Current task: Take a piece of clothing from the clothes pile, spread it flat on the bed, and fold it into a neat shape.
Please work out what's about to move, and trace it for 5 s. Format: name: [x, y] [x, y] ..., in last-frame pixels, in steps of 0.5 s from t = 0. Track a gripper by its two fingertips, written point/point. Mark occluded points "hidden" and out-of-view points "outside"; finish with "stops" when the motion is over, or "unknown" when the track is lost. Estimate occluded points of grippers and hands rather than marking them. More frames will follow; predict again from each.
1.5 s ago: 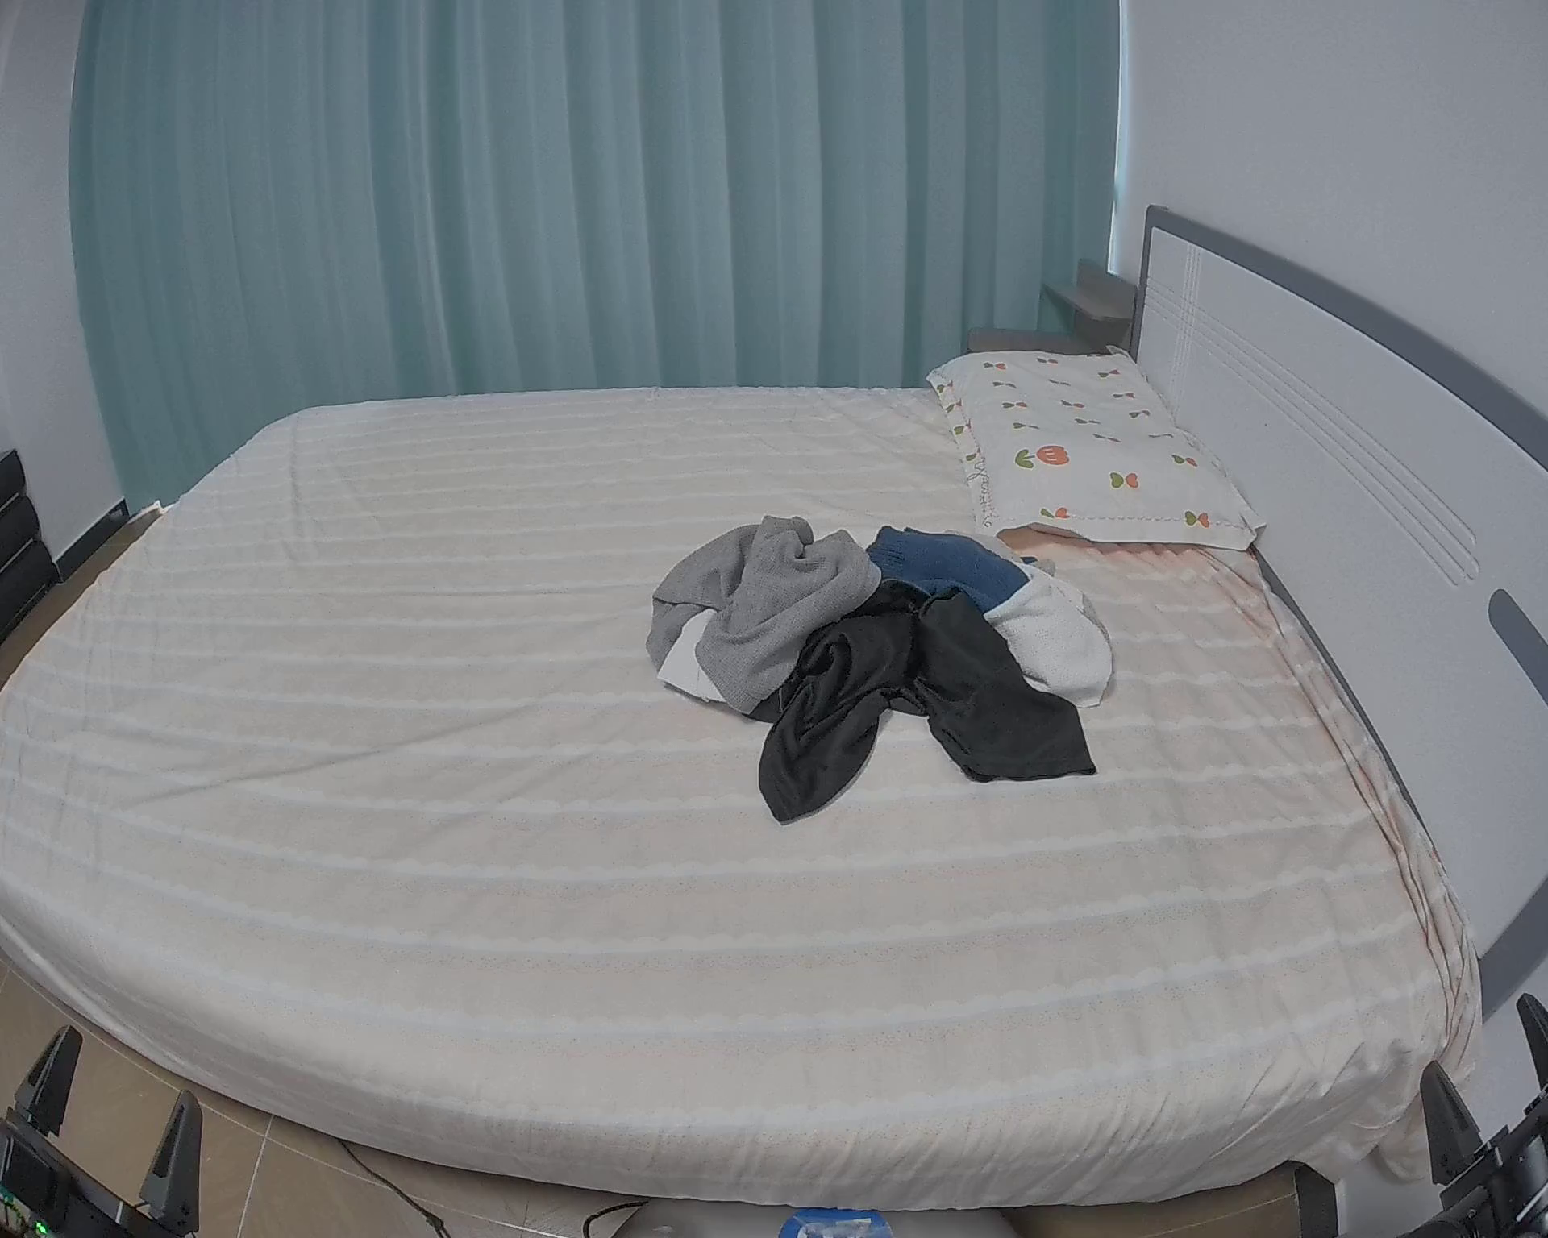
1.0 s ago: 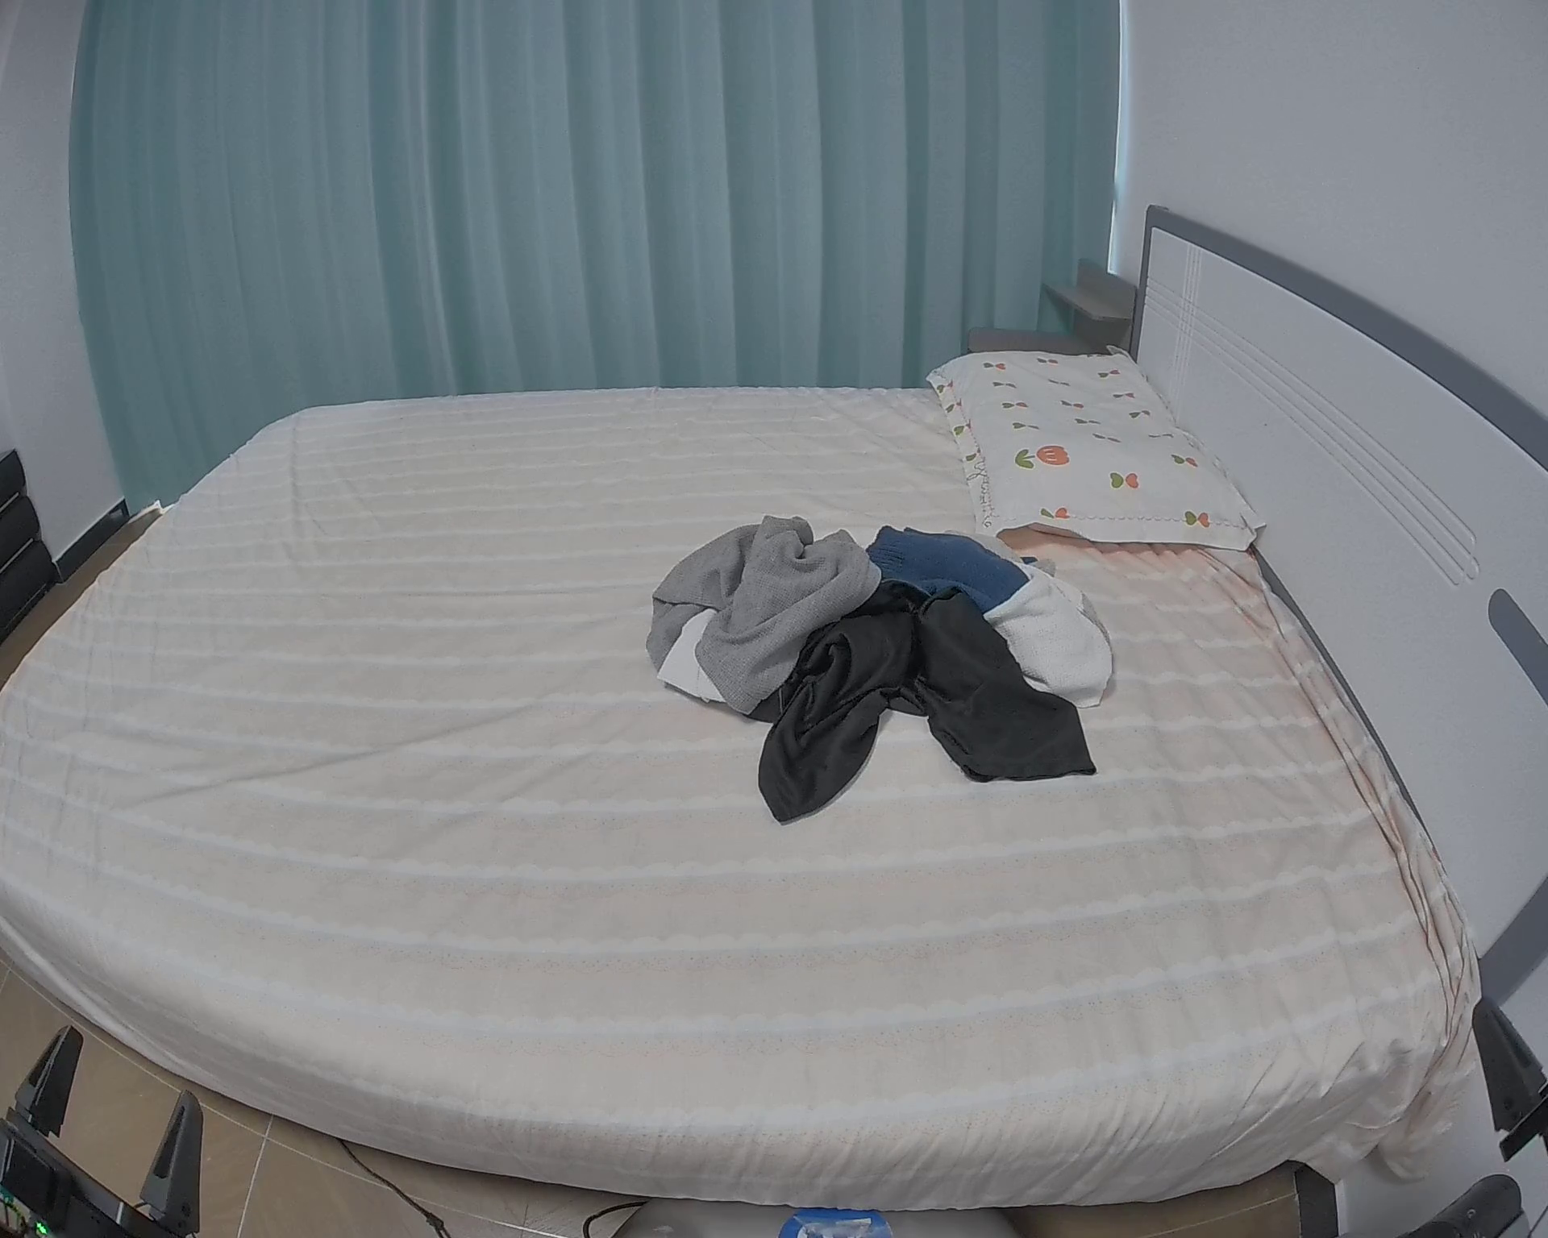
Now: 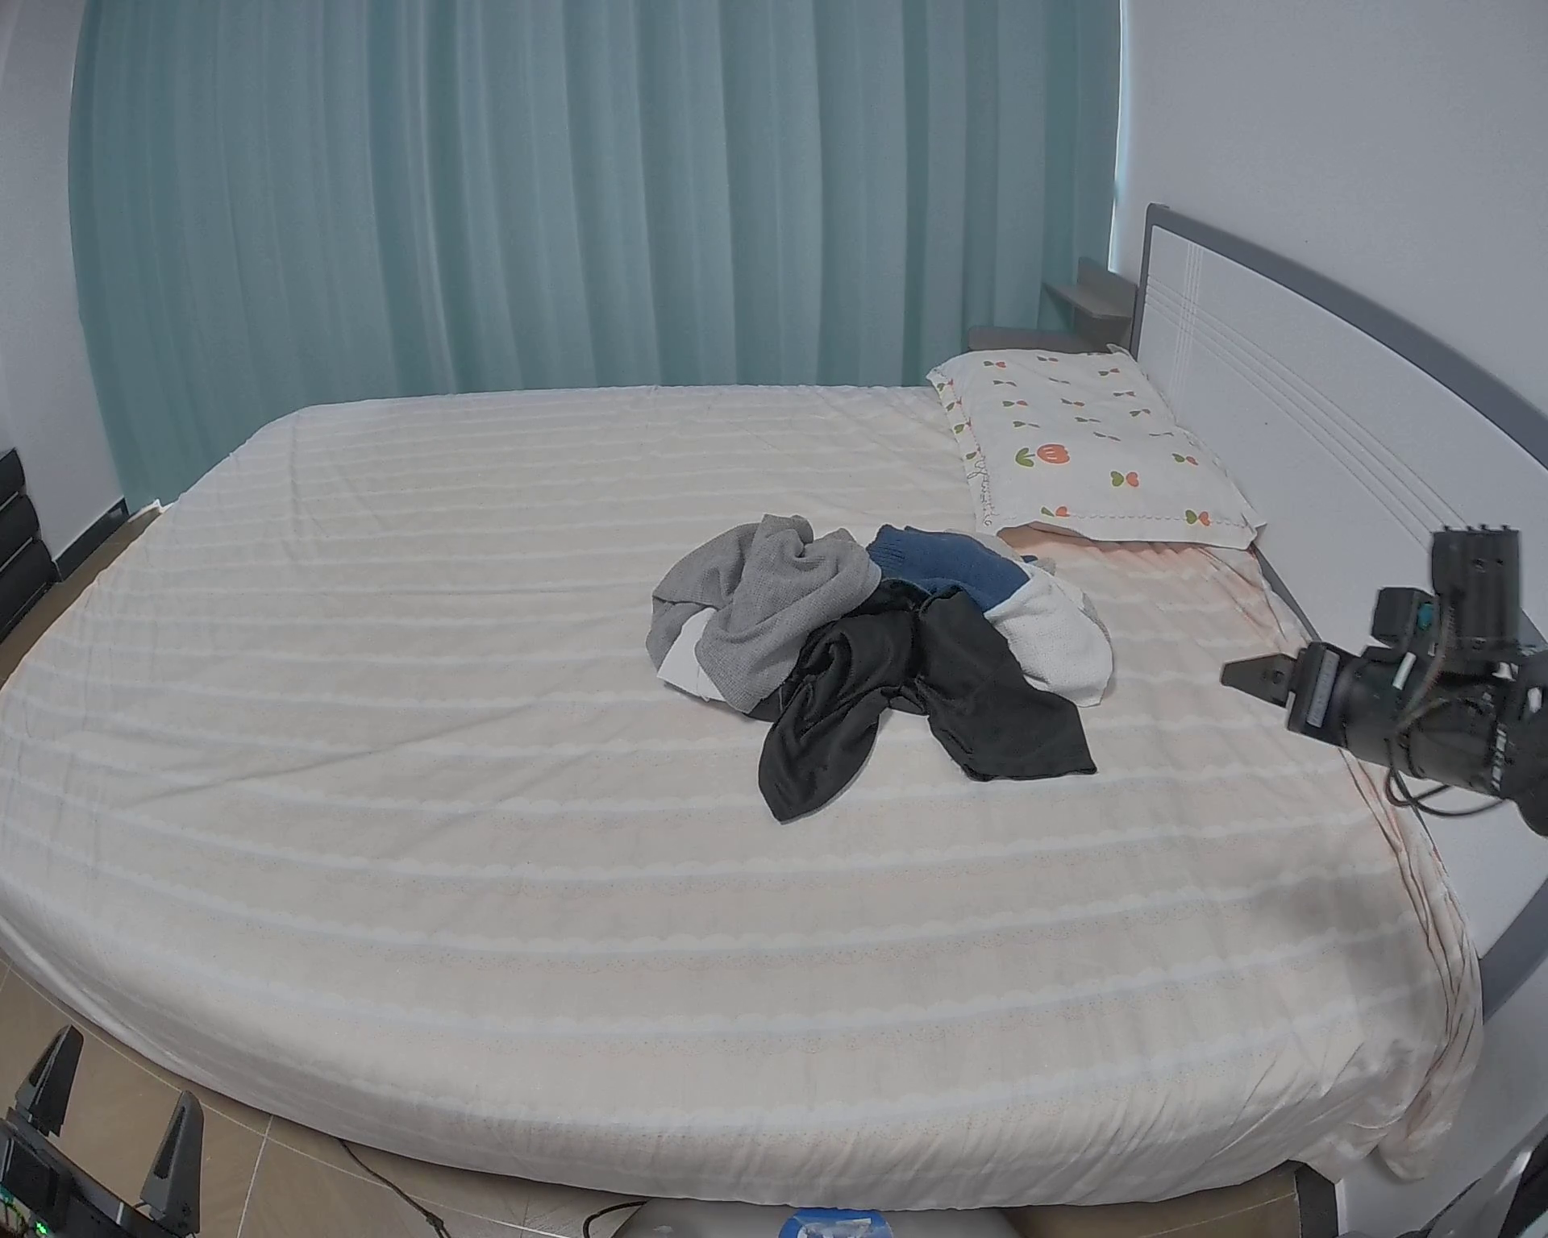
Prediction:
black T-shirt: [914, 692] [914, 692] [914, 692] [914, 692] [914, 692] [914, 692] [914, 692] [914, 692] [919, 704] [926, 724] [934, 745]
robot's left gripper: [80, 1033]/[192, 1097] [79, 1032]/[191, 1096] [79, 1032]/[192, 1097] [80, 1032]/[193, 1097] [80, 1033]/[193, 1097] [80, 1033]/[193, 1098] [81, 1033]/[193, 1098] [81, 1033]/[194, 1099] [82, 1034]/[193, 1097] [51, 1002]/[154, 1065] [58, 791]/[155, 840]
robot's right gripper: [1211, 652]/[1301, 691] [1061, 637]/[1139, 690] [1025, 698]/[1096, 749] [1027, 720]/[1079, 753] [1043, 739]/[1047, 742] [1045, 687]/[1102, 725] [1028, 698]/[1097, 741] [1025, 722]/[1069, 747] [1037, 718]/[1041, 722] [1068, 746]/[1072, 751] [1133, 751]/[1137, 757]

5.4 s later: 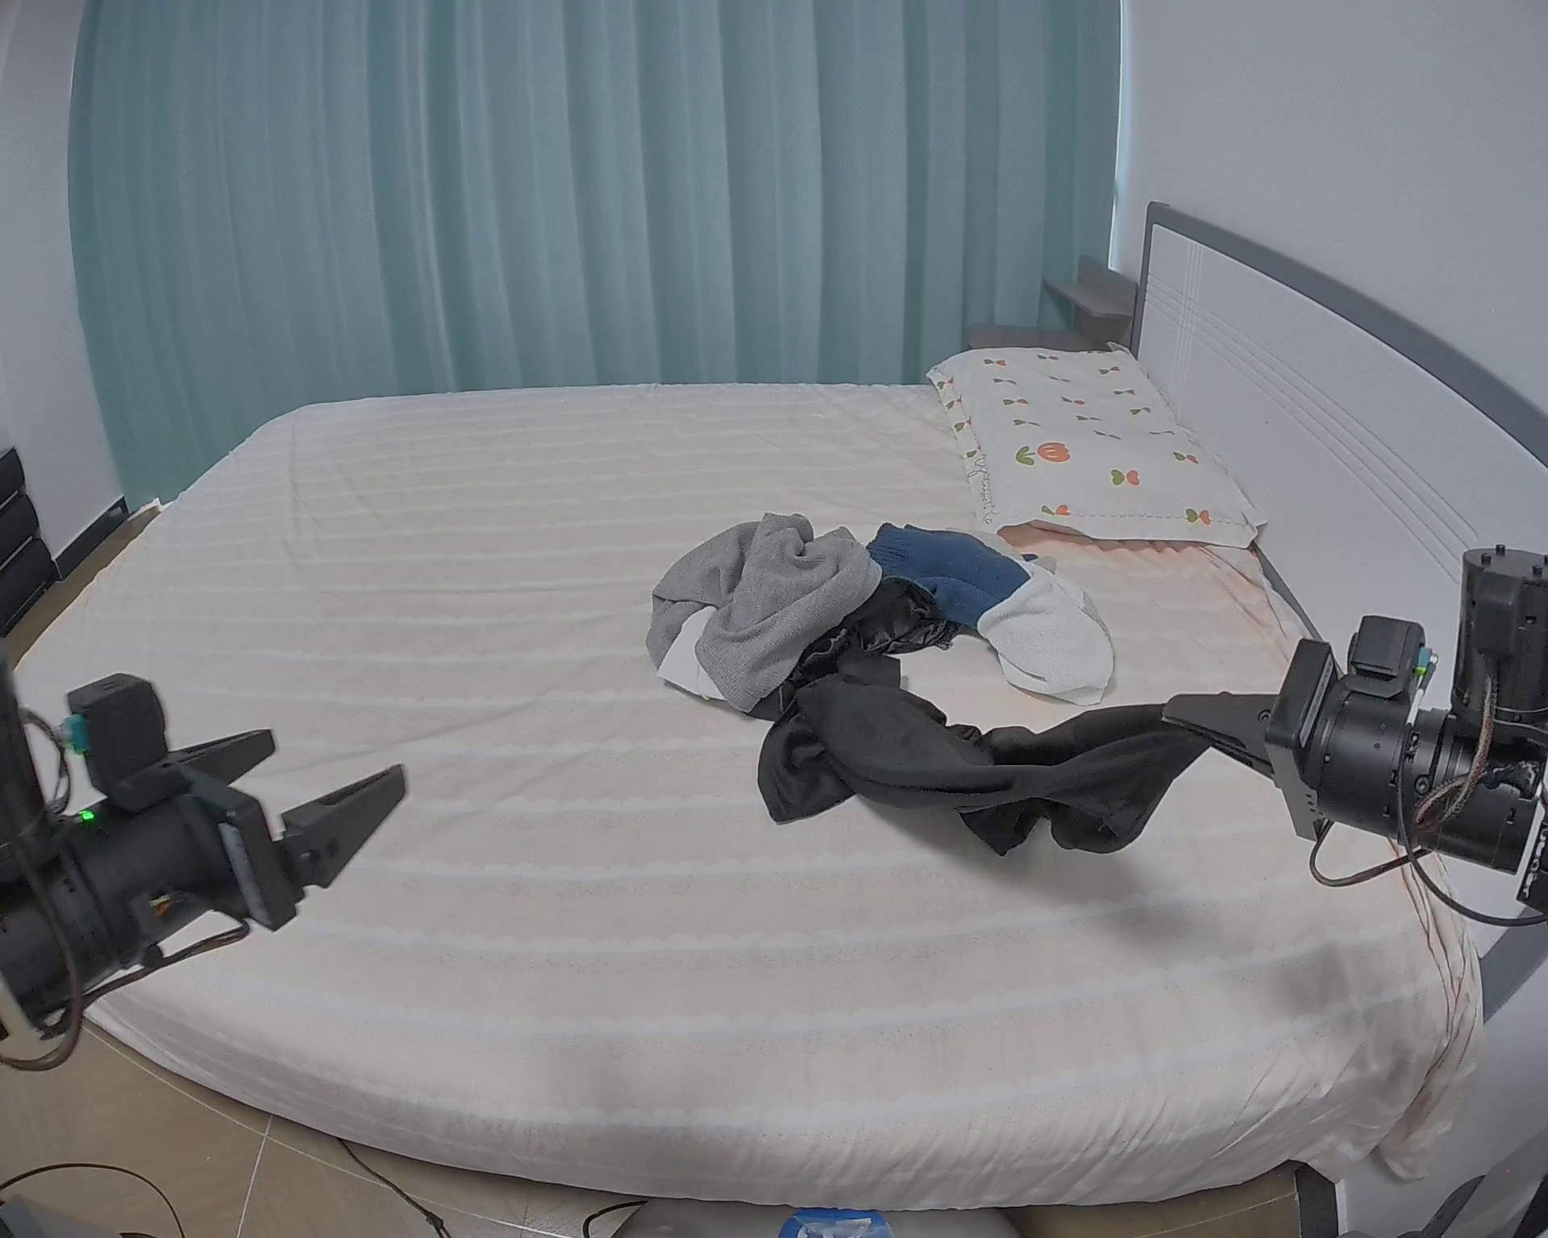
black T-shirt: [958, 759] [972, 759] [999, 725] [1013, 700] [1019, 684] [1019, 700] [1025, 741] [992, 762] [919, 706] [943, 783] [946, 782]
robot's left gripper: [304, 748]/[434, 784] [602, 794]/[739, 818] [722, 791]/[851, 809] [757, 817]/[882, 838] [758, 841]/[877, 860] [794, 852]/[832, 854] [770, 782]/[778, 781] [648, 614]/[657, 610] [605, 538]/[614, 531] [653, 654]/[662, 648] [662, 688]/[671, 682]
robot's right gripper: [1178, 684]/[1182, 691] [1129, 619]/[1132, 627] [1129, 492]/[1133, 502] [1144, 356]/[1147, 368] [1127, 297]/[1130, 310] [1132, 301]/[1135, 314] [1168, 372]/[1171, 383] [1270, 451]/[1274, 458] [1281, 455]/[1287, 462] [1246, 497]/[1251, 504] [1239, 514]/[1244, 521]

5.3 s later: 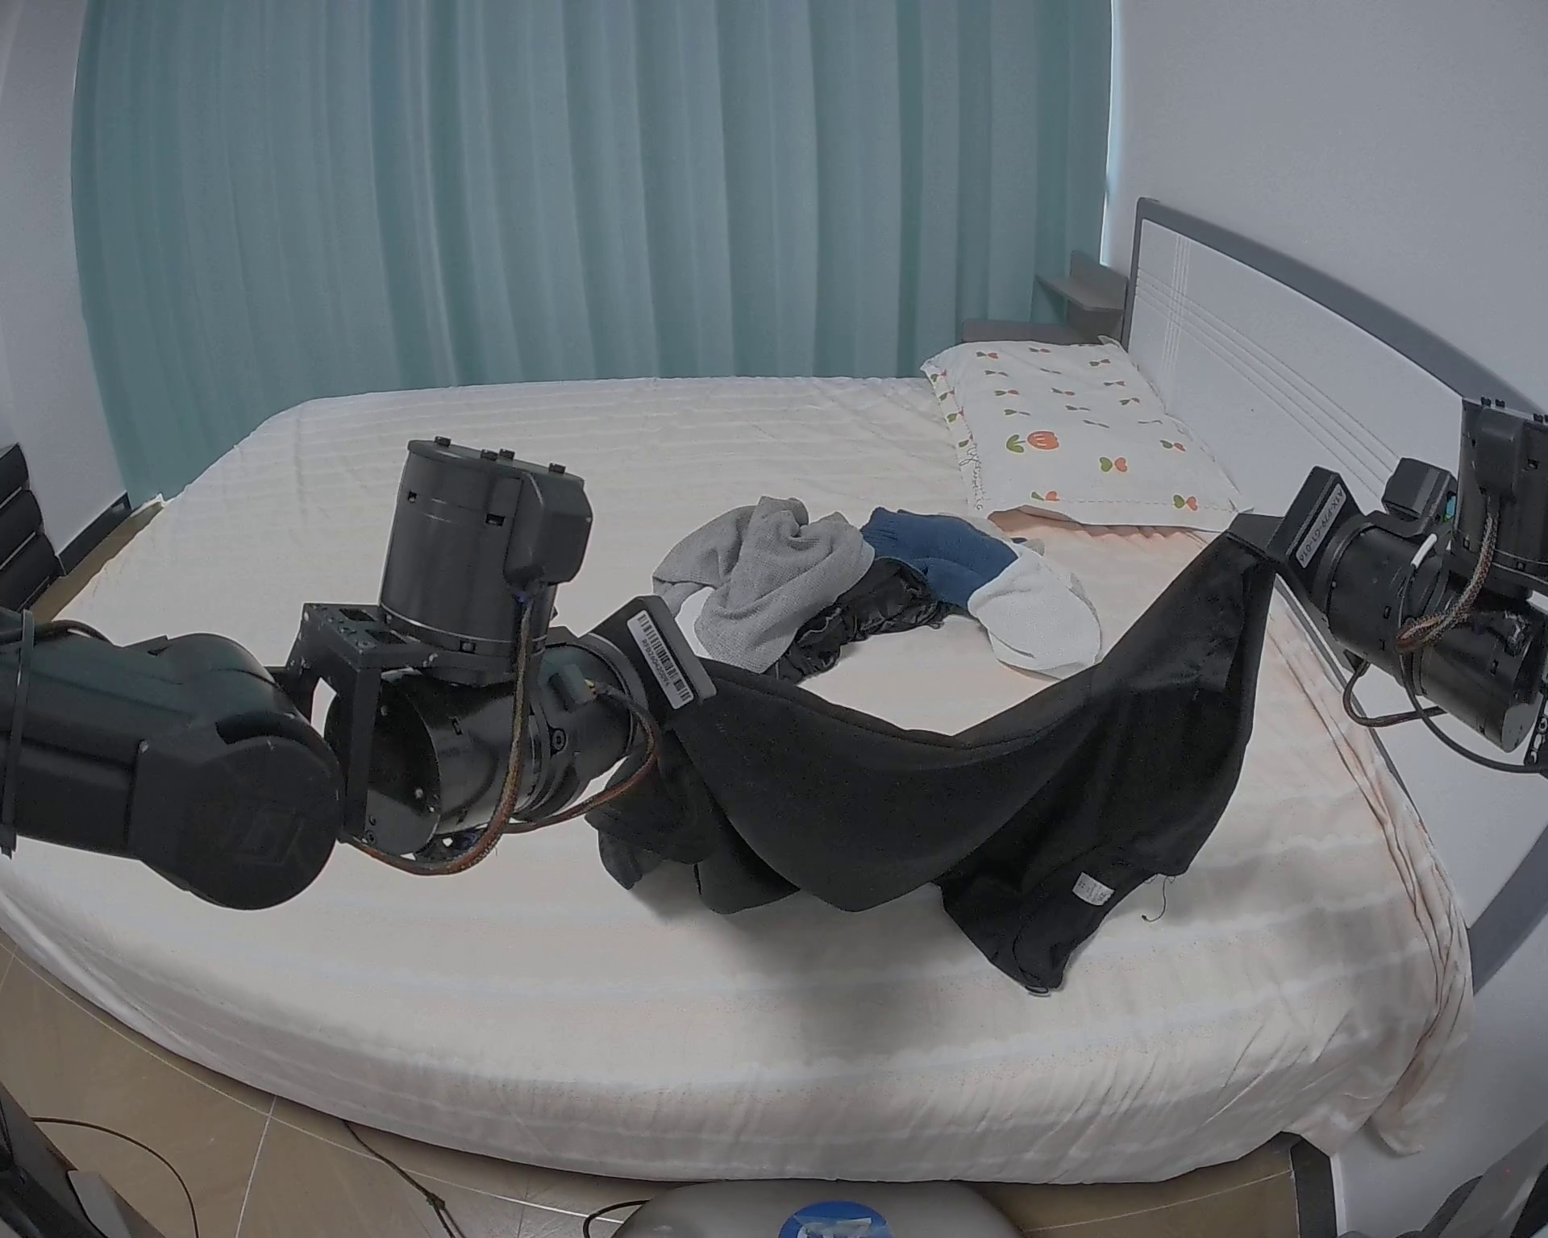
black T-shirt: [948, 781] [964, 772] [977, 762] [969, 758] [961, 755] [951, 763] [945, 766] [953, 713] [961, 661] [968, 633] [977, 676]
robot's left gripper: [662, 688]/[671, 682] [649, 672]/[659, 665] [629, 642]/[638, 635] [598, 622]/[607, 615] [583, 645]/[592, 638] [572, 660]/[580, 653] [567, 688]/[576, 681] [577, 720]/[586, 714] [545, 607]/[554, 598] [550, 430]/[558, 421] [646, 518]/[653, 511]
robot's right gripper: [1238, 514]/[1244, 522] [1228, 506]/[1234, 513] [1211, 452]/[1217, 459] [1208, 436]/[1214, 444] [1202, 434]/[1207, 442] [1201, 436]/[1207, 444] [1214, 454]/[1220, 461] [1273, 478]/[1278, 486] [1446, 266]/[1448, 278] [1368, 121]/[1373, 131] [1249, 217]/[1254, 225]

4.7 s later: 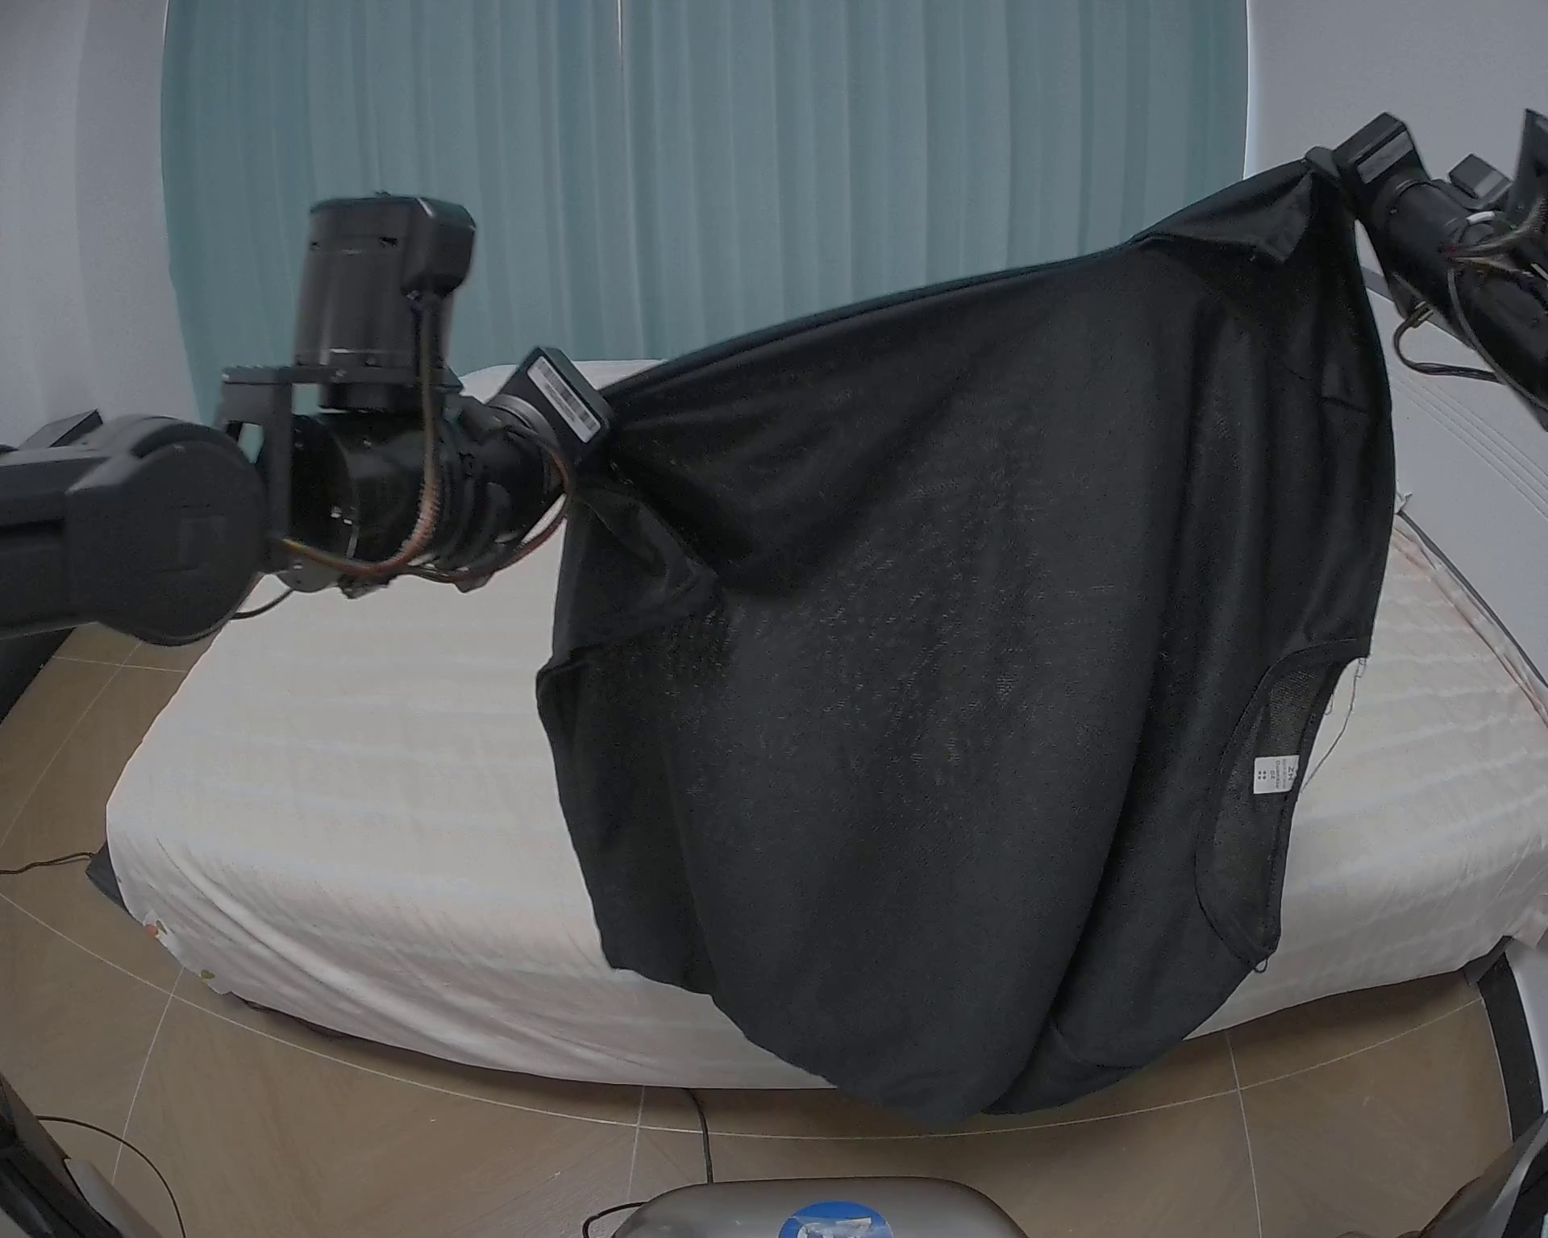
black T-shirt: [984, 638] [972, 701] [953, 812] [936, 881] [924, 899] [922, 904] [922, 904] [929, 900] [905, 906] [882, 912] [859, 919]
robot's left gripper: [593, 486]/[600, 478] [674, 547]/[681, 540] [721, 647]/[727, 641] [680, 740]/[755, 669] [576, 745]/[647, 676] [600, 785]/[675, 714] [578, 839]/[661, 761] [585, 855]/[672, 762] [590, 851]/[679, 756] [569, 883]/[655, 790] [531, 939]/[616, 856]
robot's right gripper: [1309, 166]/[1314, 175] [1216, 267]/[1221, 274] [1147, 438]/[1153, 444] [1080, 525]/[1150, 586] [1104, 589]/[1175, 648] [1135, 654]/[1198, 723] [1169, 716]/[1230, 786] [1216, 770]/[1278, 837] [1213, 784]/[1273, 850] [1174, 860]/[1243, 914] [1131, 938]/[1208, 978]

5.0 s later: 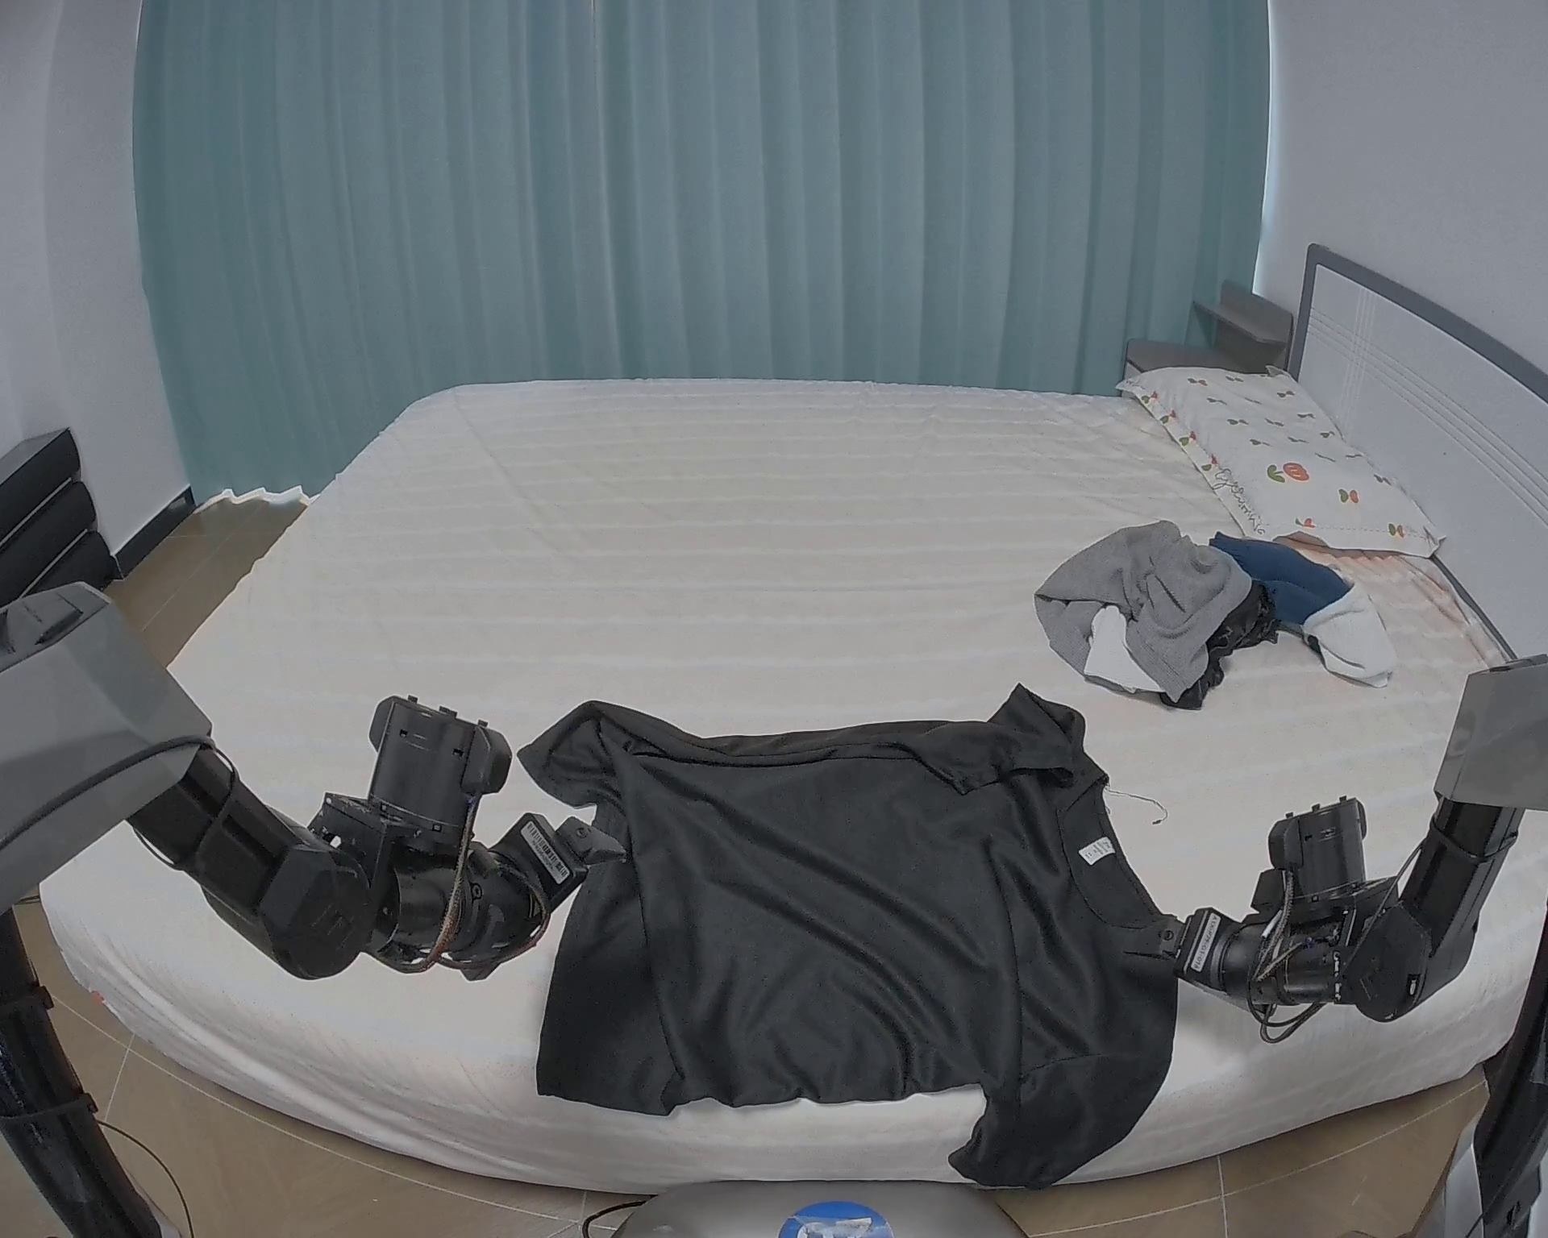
black T-shirt: [859, 919] [857, 901] [856, 884] [854, 866] [854, 866] [851, 866] [847, 863] [853, 870] [856, 880] stops
robot's left gripper: [531, 939]/[616, 856] [536, 972]/[617, 895] [528, 1006]/[611, 935] [531, 1011]/[624, 955] [578, 993]/[588, 987] [503, 957]/[508, 954] [454, 968]/[459, 965] [438, 987]/[444, 984] [452, 1002]/[458, 1000] [435, 976]/[527, 928] [442, 907]/[517, 831]
robot's right gripper: [1131, 938]/[1208, 978] [1133, 953]/[1210, 990] [1124, 959]/[1201, 996] [1123, 957]/[1201, 994] [1123, 959]/[1201, 995] [1112, 958]/[1191, 993] [1118, 952]/[1166, 972] [1192, 989]/[1196, 990] [1218, 987]/[1228, 988] [1197, 890]/[1270, 926] [1234, 805]/[1298, 859]

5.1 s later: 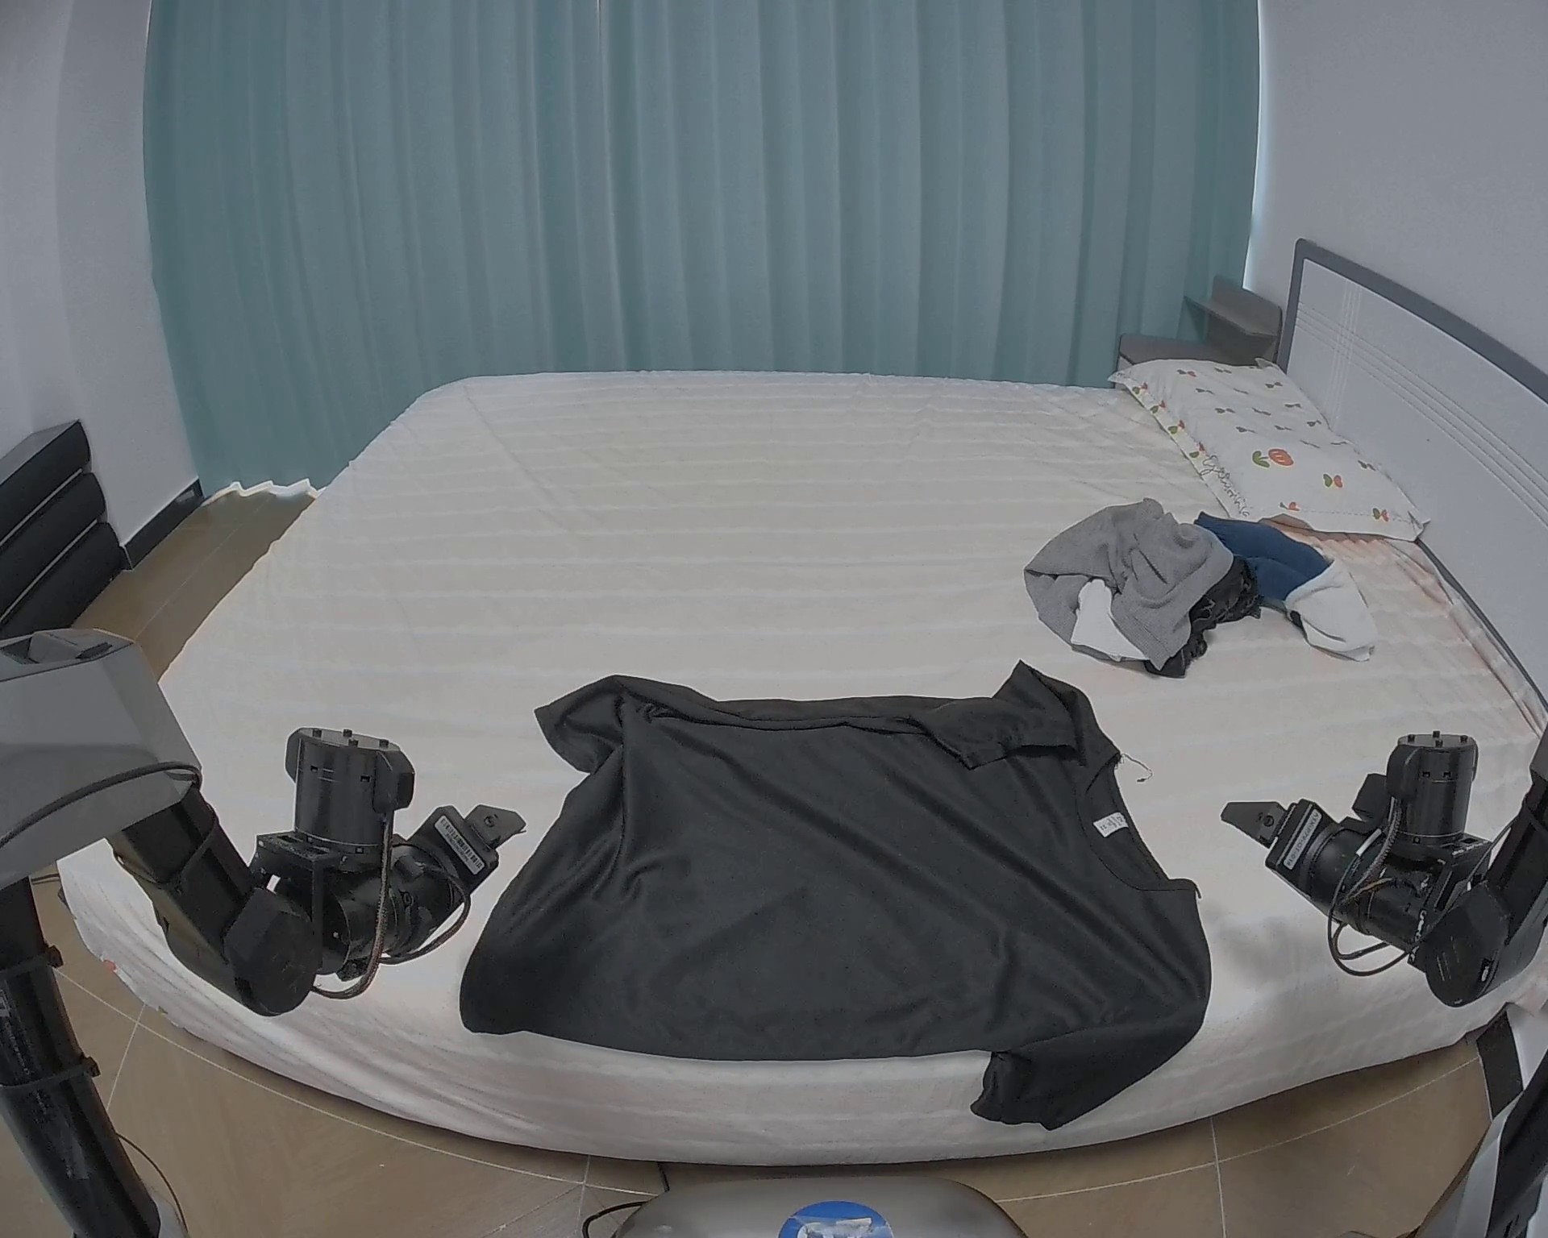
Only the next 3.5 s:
black T-shirt: [856, 883] [856, 883] [856, 897] [856, 945] [856, 966] [856, 987] [863, 976] [870, 966]
robot's left gripper: [442, 901]/[517, 824] [448, 885]/[520, 804] [457, 882]/[525, 798] [464, 895]/[532, 812] [473, 907]/[538, 826] stops
robot's right gripper: [1232, 799]/[1296, 854] [1238, 784]/[1301, 841] [1219, 772]/[1284, 828] [1133, 723]/[1198, 787] [1065, 769]/[1131, 828] [1039, 776]/[1104, 830] [1063, 737]/[1067, 740] [1057, 605]/[1061, 609]

